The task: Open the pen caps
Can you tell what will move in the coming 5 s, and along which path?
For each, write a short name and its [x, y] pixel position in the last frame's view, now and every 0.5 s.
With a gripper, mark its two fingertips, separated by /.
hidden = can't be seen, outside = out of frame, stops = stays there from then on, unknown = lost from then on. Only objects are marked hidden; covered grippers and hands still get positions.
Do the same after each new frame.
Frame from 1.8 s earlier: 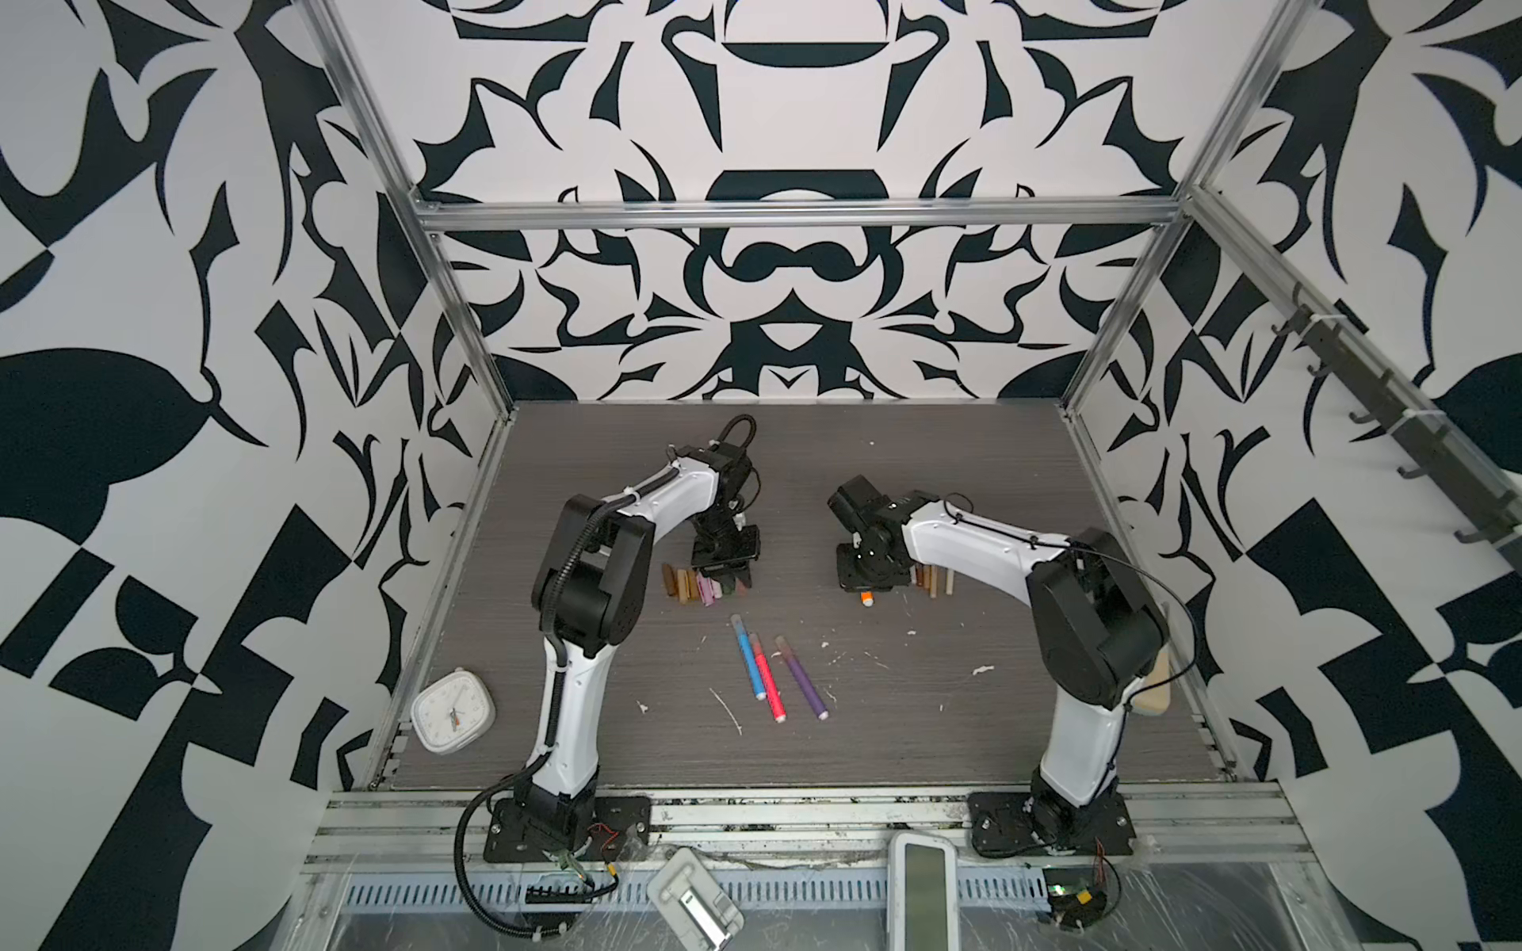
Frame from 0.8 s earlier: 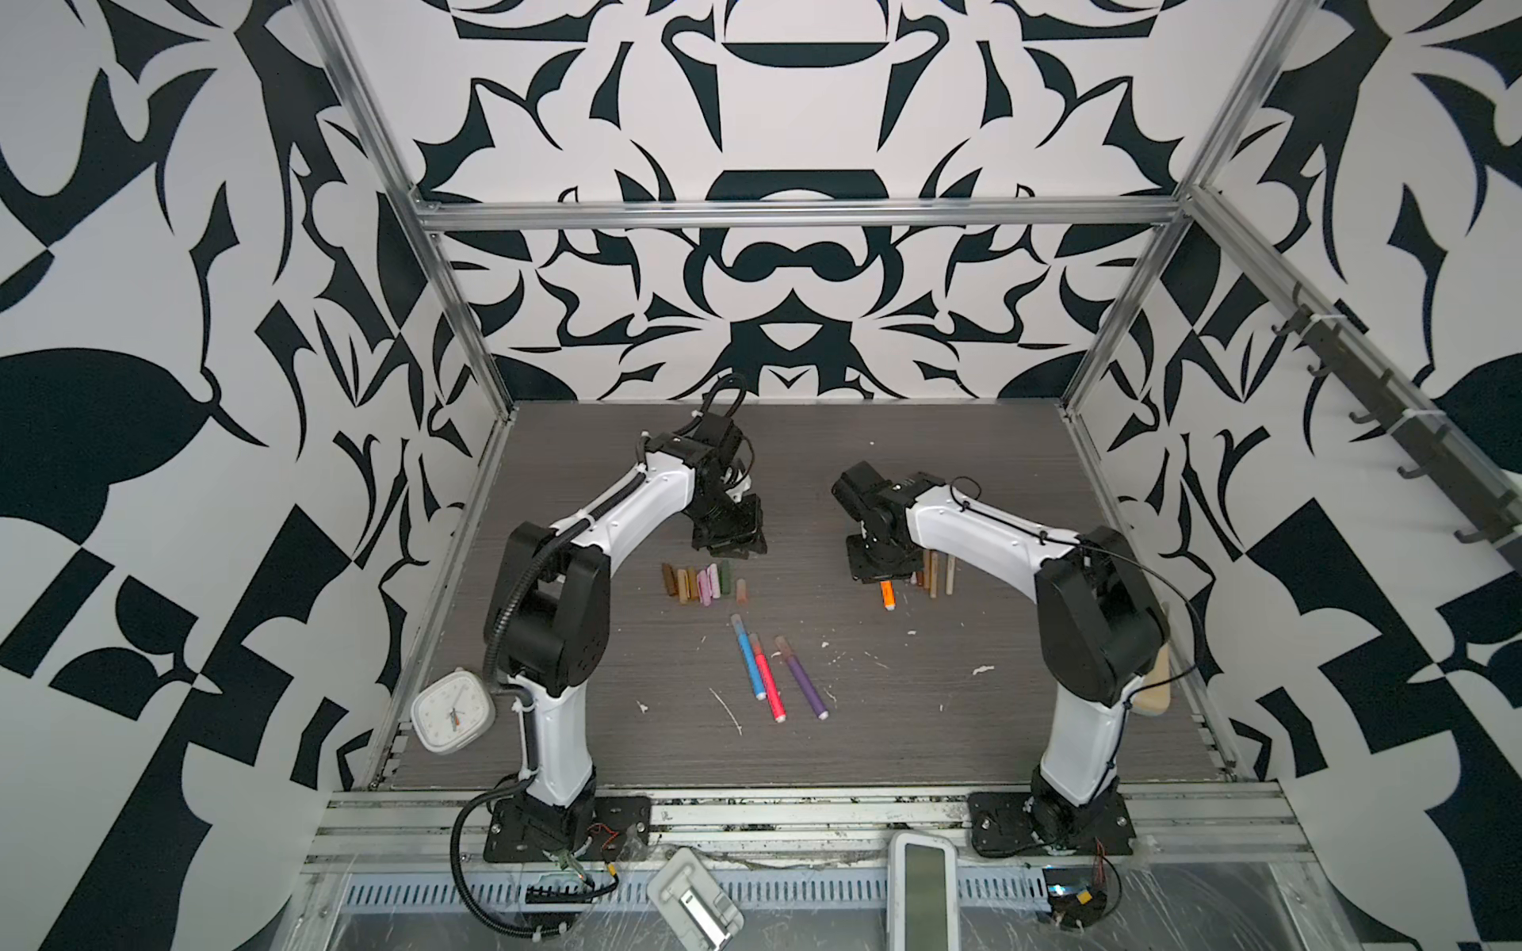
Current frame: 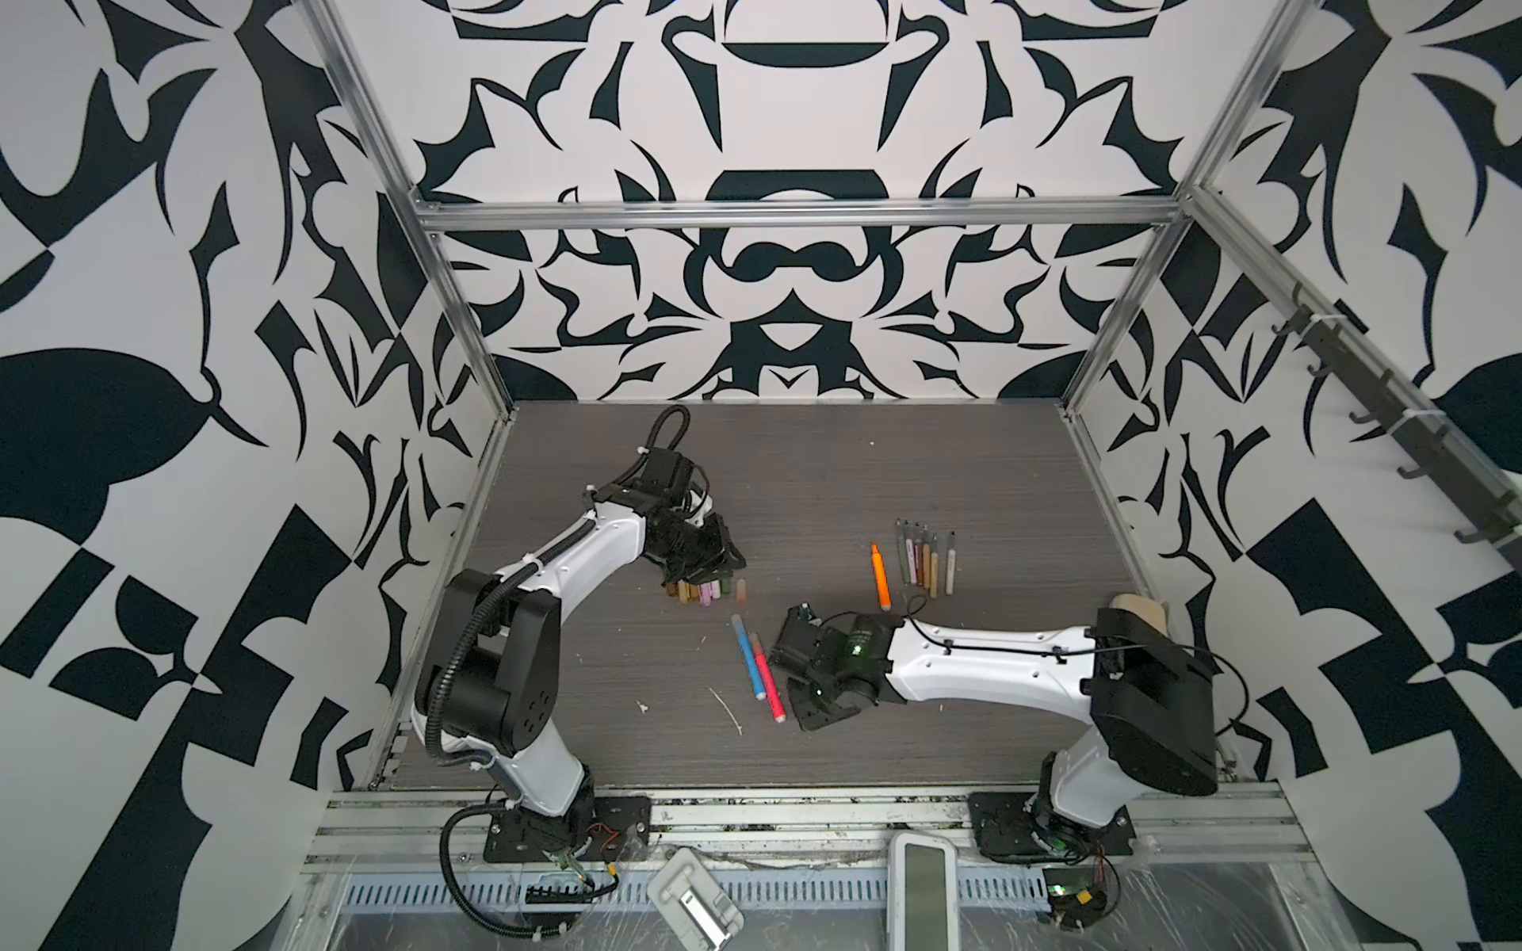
robot's left gripper: [732, 572]/[745, 564] [729, 581]/[741, 574] [730, 582]/[743, 574] [731, 589]/[744, 581] [736, 578]/[749, 568] [742, 571]/[753, 559] [745, 571]/[758, 559] [749, 574]/[761, 562] [749, 576]/[762, 564] [753, 561]/[766, 550] [787, 549]/[801, 538]
robot's right gripper: [809, 706]/[820, 702] [813, 712]/[827, 709] [819, 719]/[832, 716] [819, 718]/[830, 715] [806, 684]/[816, 680] [846, 718]/[859, 713] [828, 718]/[843, 712] [811, 708]/[826, 701] [813, 710]/[824, 705] [819, 708]/[825, 705] [850, 712]/[857, 710]

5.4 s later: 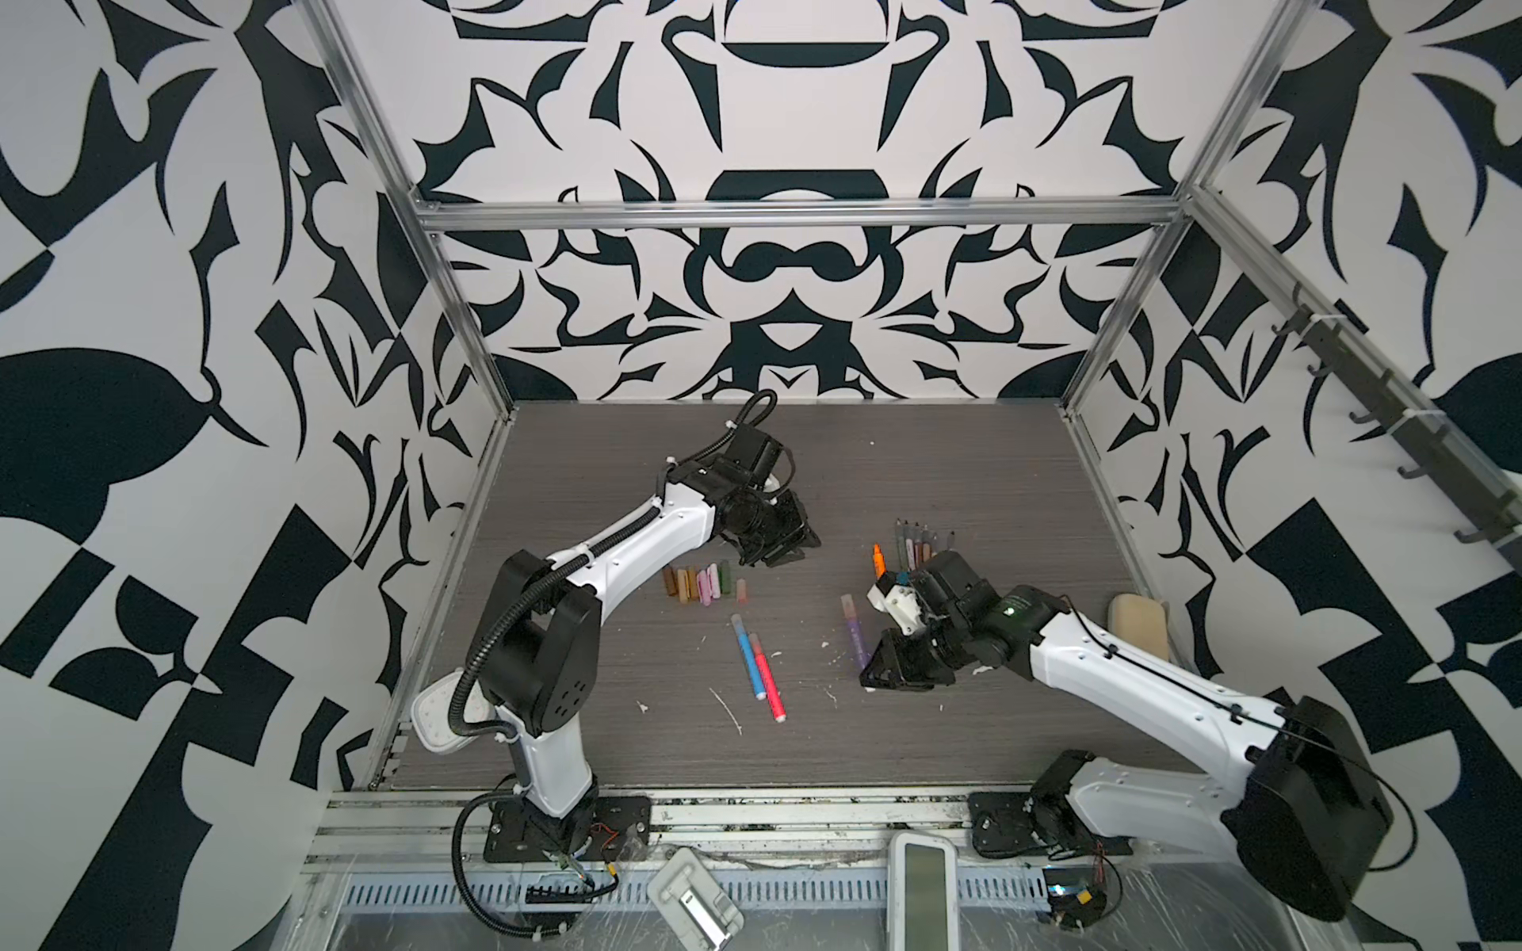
purple marker: [859, 647] [854, 623] [858, 612] [859, 611] [859, 611] [859, 611] [859, 611] [863, 632] [877, 678] stops
translucent pinkish cap of purple marker: [847, 604] [842, 580] [848, 573] [849, 573] [849, 573] [849, 573] [849, 573] [824, 530] [767, 470] [743, 525] [771, 565]
robot's left gripper: [806, 555]/[821, 545] [833, 570]/[849, 560] [841, 574]/[856, 565] [849, 579]/[855, 576] [852, 576]/[858, 572] [852, 576]/[858, 572] [852, 576]/[858, 572] [849, 552]/[856, 548] [753, 446]/[758, 441] [738, 522]/[745, 520] [777, 556]/[785, 557]
robot's right gripper: [862, 682]/[867, 682] [857, 655]/[862, 656] [861, 644]/[866, 645] [860, 645]/[865, 646] [866, 621]/[883, 626] [856, 619]/[870, 626] [849, 623]/[860, 629] [848, 610]/[853, 612] [876, 695]/[880, 696] stops

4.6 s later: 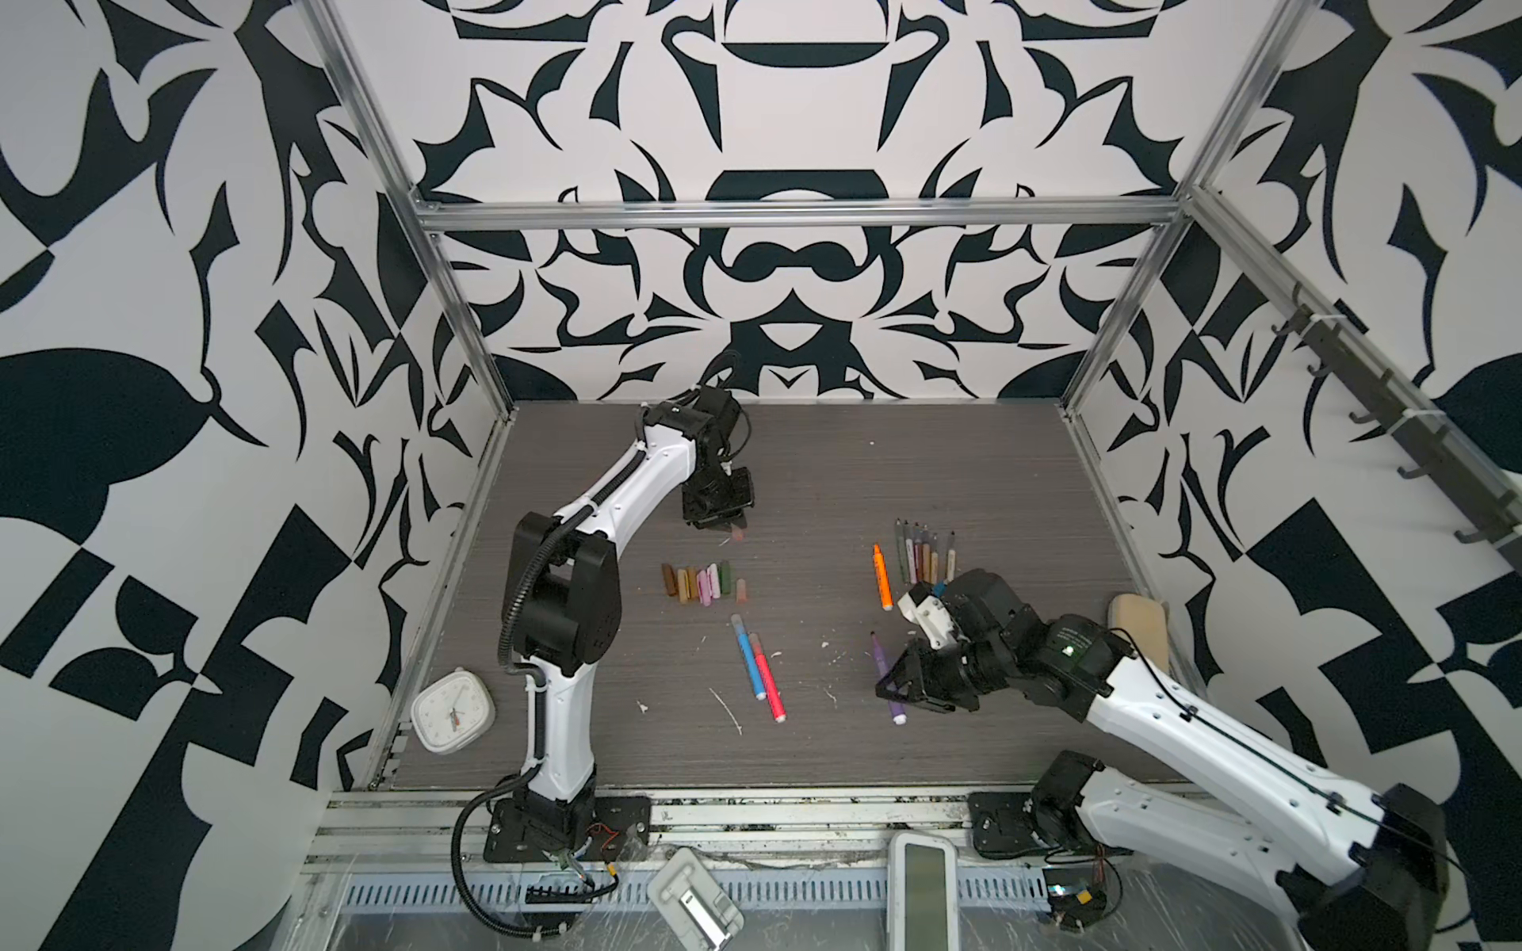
purple marker: [887, 678] [882, 678] [887, 678] [889, 680] [888, 677] [880, 652] [874, 616] [873, 583] [858, 584] [796, 594] [756, 597]
translucent pinkish cap of purple marker: [737, 533] [780, 573] [763, 587] [752, 592] stops
robot's left gripper: [738, 528]/[745, 526] [779, 567]/[786, 569] [761, 588]/[768, 589] [746, 588]/[756, 590] [745, 586]/[759, 589] [746, 579]/[759, 582] [749, 513]/[766, 511] [671, 456]/[729, 438] [656, 461]/[700, 430] [682, 471]/[717, 437] [690, 475]/[722, 440]
robot's right gripper: [878, 692]/[884, 694] [874, 690]/[879, 692] [879, 692]/[885, 694] [881, 694]/[886, 696] [881, 694]/[886, 696] [882, 693]/[888, 695] [862, 621]/[869, 621] [870, 598]/[876, 597] [871, 592]/[888, 588] [839, 597]/[851, 596] [762, 598]/[773, 599]

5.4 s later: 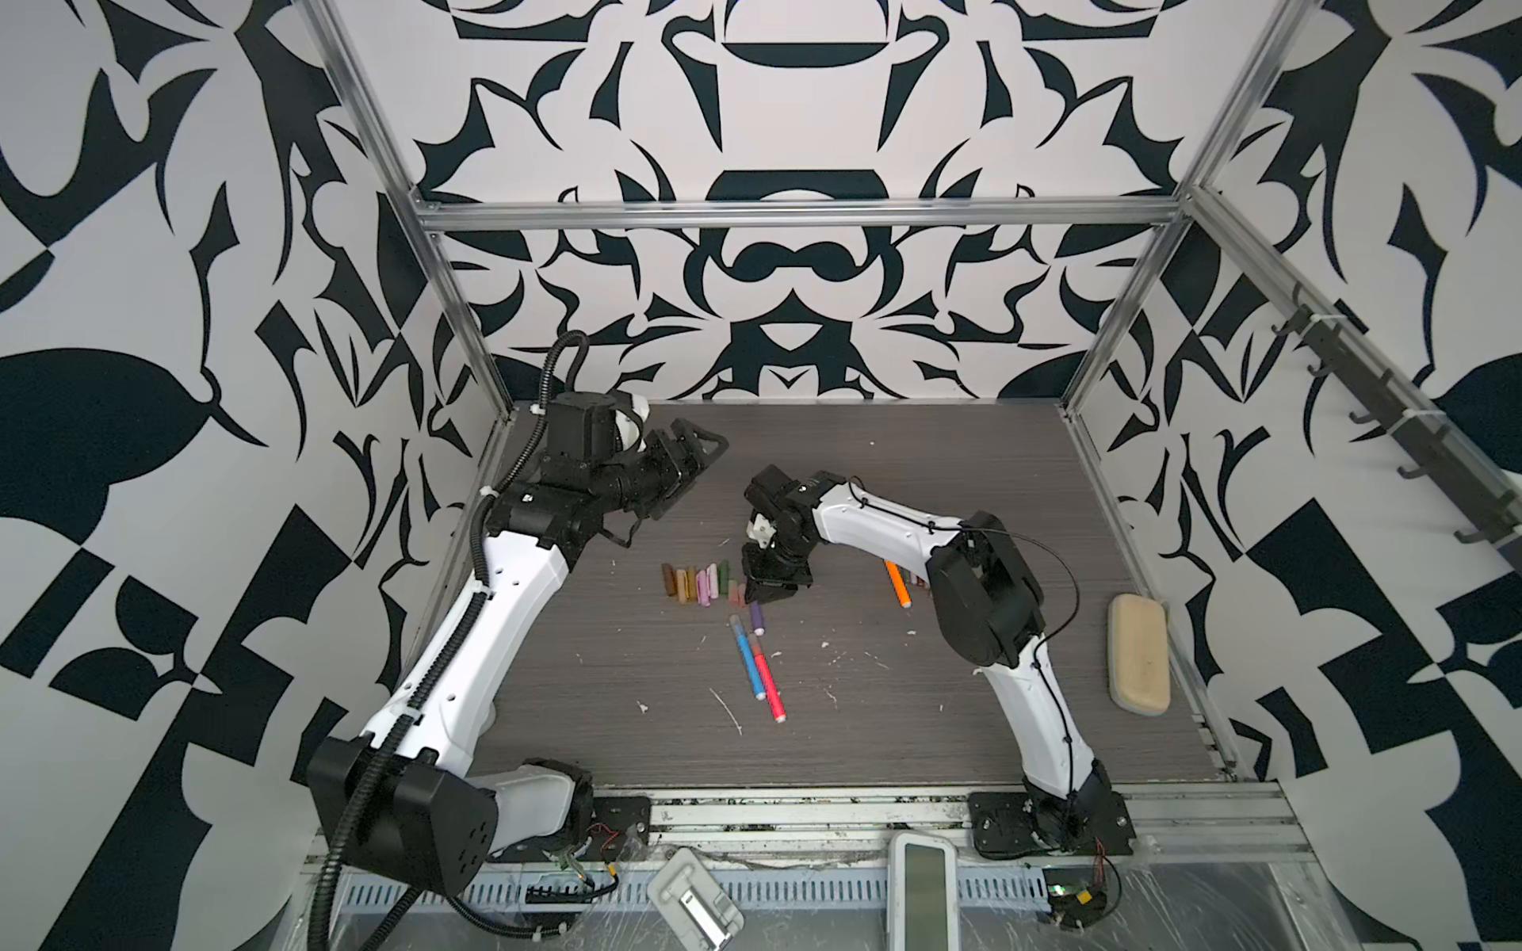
purple marker: [756, 597] [756, 597] [759, 597] [789, 592] [859, 579] [874, 583] stops
red marker: [768, 680] [768, 680] [768, 680] [768, 680] [768, 680] [768, 680] [768, 680] [768, 680] [768, 680] [785, 667] [811, 647]
robot's left gripper: [694, 478]/[726, 443] [698, 482]/[730, 447] [699, 482]/[730, 448] [699, 482]/[730, 448] [699, 483]/[730, 448] [701, 483]/[730, 448] [704, 483]/[732, 449] [710, 492]/[741, 446] [712, 498]/[742, 451] [713, 499]/[743, 452] [710, 518]/[745, 473]
robot's right gripper: [747, 600]/[758, 600] [771, 598]/[782, 598] [746, 603]/[760, 602] [764, 611]/[772, 610] [850, 595]/[857, 594] [878, 593]/[890, 590] [864, 598]/[876, 595] [775, 704]/[786, 699] [775, 711]/[788, 706] [783, 712]/[792, 707] [826, 694]/[833, 691]

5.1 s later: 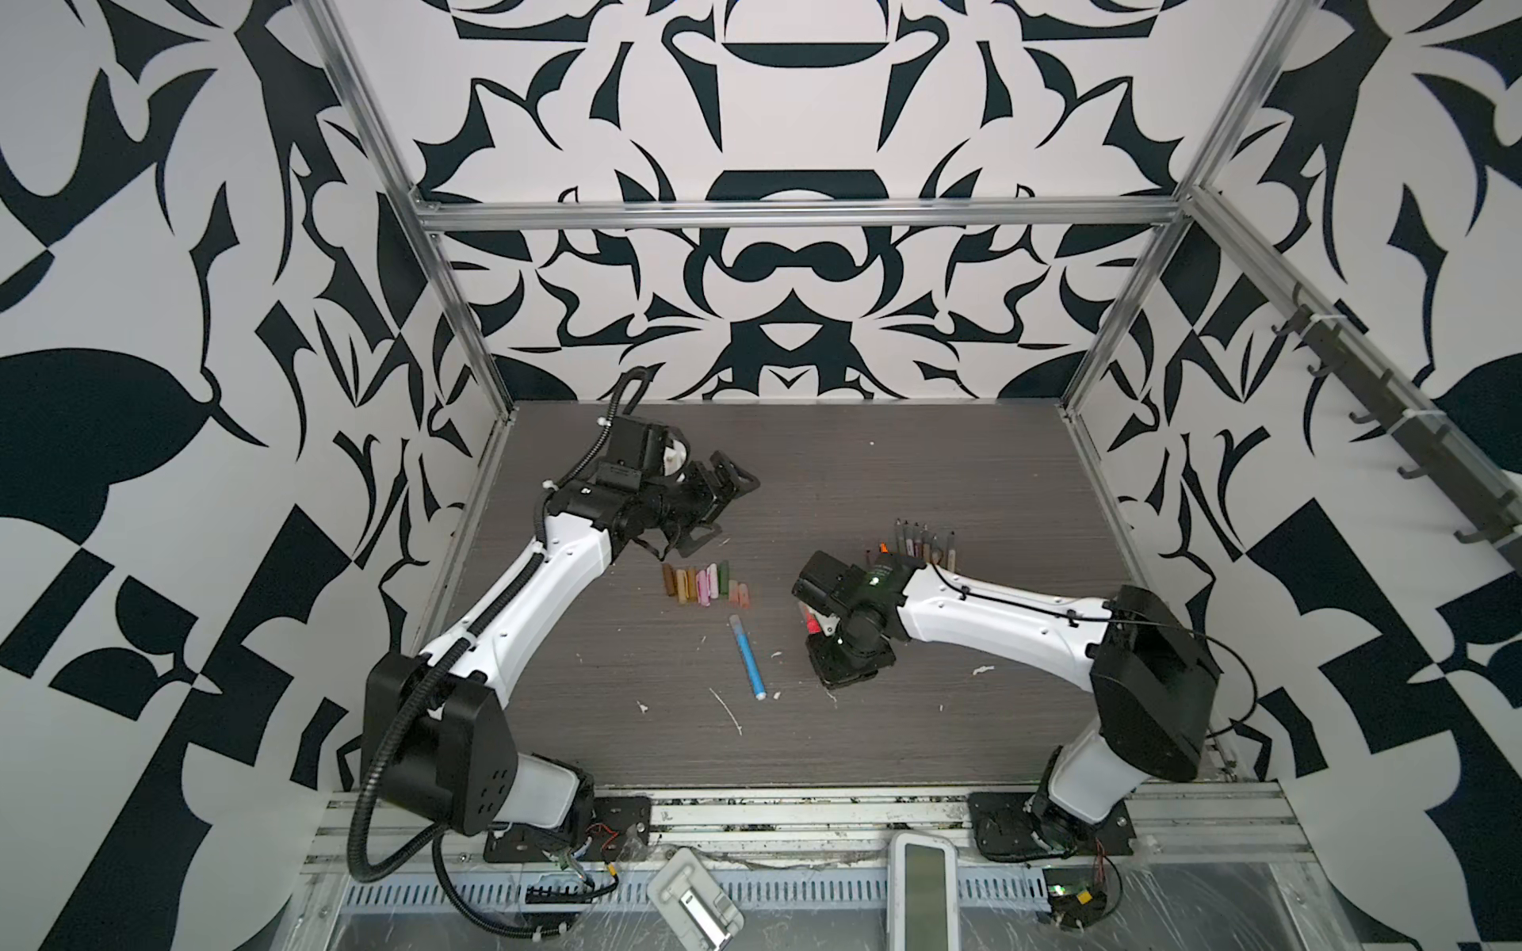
red marker: [818, 642] [813, 625] [812, 608] [835, 589] [836, 585] [837, 575] [839, 571] [842, 568] [844, 570] [847, 571] [847, 611]
translucent pinkish cap of red marker: hidden hidden [800, 568] [825, 546] [828, 542] [829, 534] [831, 531] [832, 530] [835, 530] [837, 530] [816, 488]
robot's left gripper: [722, 527]/[759, 484] [765, 558]/[808, 524] [783, 547]/[824, 515] [808, 547]/[835, 527] [825, 535]/[840, 523] [827, 534]/[844, 521] [835, 535]/[845, 528] [840, 534]/[846, 529] [842, 534]/[848, 529] [844, 535]/[850, 530] [844, 520]/[851, 515]
robot's right gripper: [828, 682]/[835, 680] [824, 662]/[831, 661] [814, 641]/[820, 640] [838, 620]/[844, 620] [835, 622]/[841, 622] [836, 609]/[842, 609] [838, 601]/[844, 602] [843, 587]/[859, 591] [831, 578]/[845, 584] stops

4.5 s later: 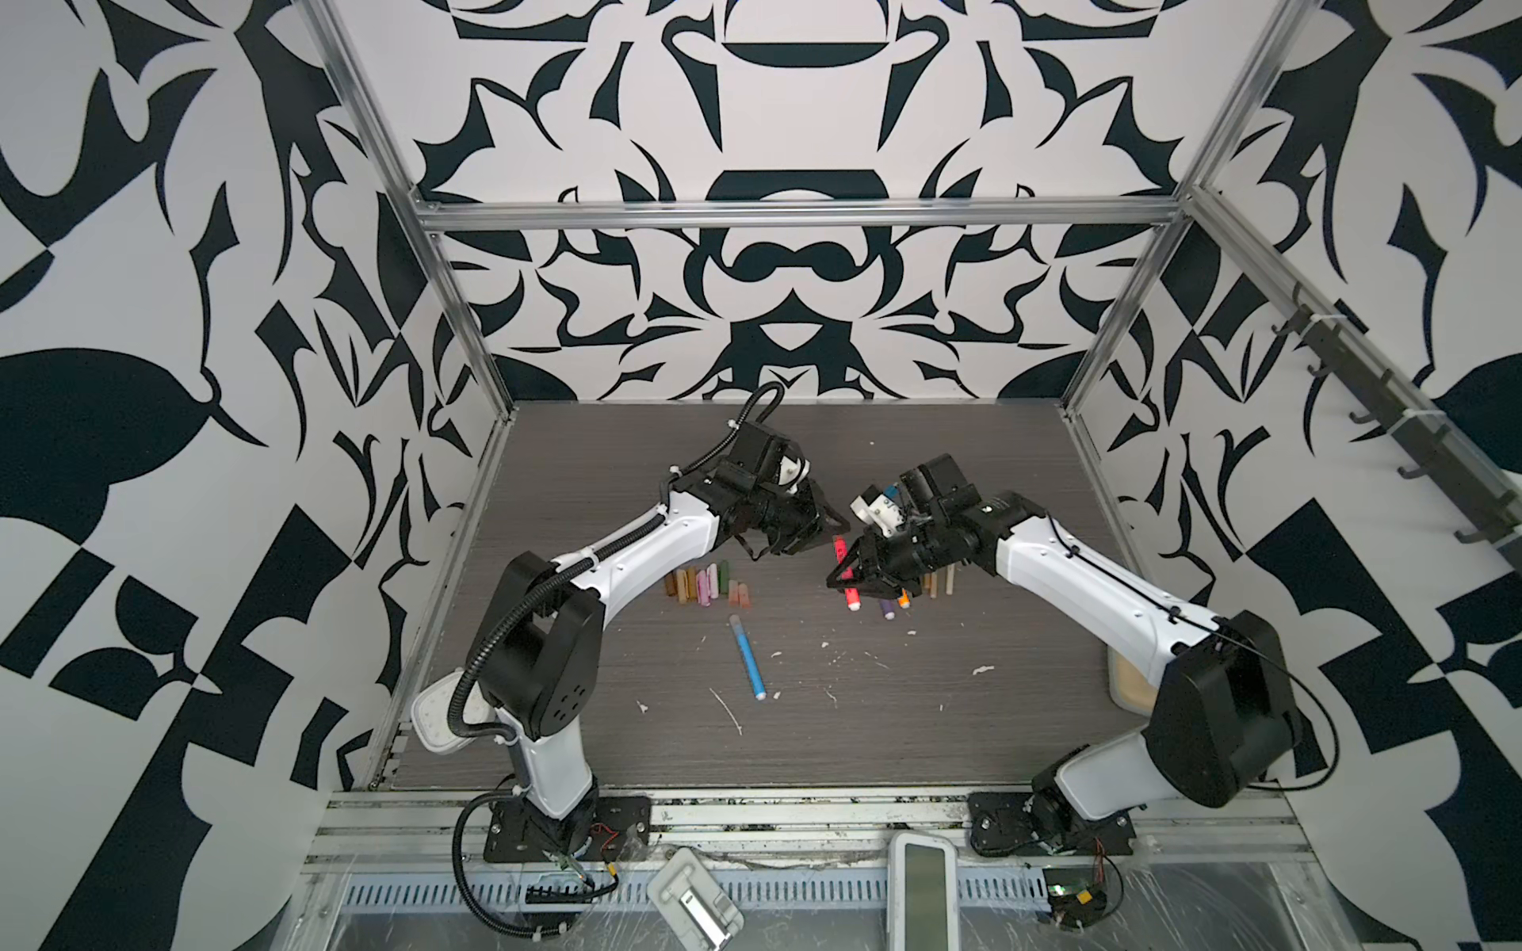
red marker: [847, 571] [847, 614] [860, 645] [869, 654] [876, 647] [883, 650] stops
translucent pinkish cap of red marker: [837, 530] [814, 485] [782, 503] [777, 543] [779, 586] [770, 591] [762, 592] stops
robot's left gripper: [844, 535]/[850, 530] [844, 520]/[851, 515] [769, 489]/[774, 483] [775, 540]/[782, 536] [775, 589]/[784, 588] [753, 602]/[761, 602] [754, 591]/[766, 591] [749, 590]/[768, 591] [774, 585]/[776, 585] [770, 595]/[776, 595] [762, 595]/[774, 595]
robot's right gripper: [828, 584]/[836, 588] [832, 581]/[836, 583] [858, 679]/[864, 680] [851, 669]/[856, 670] [861, 663]/[867, 665] [869, 669]/[875, 670] stops

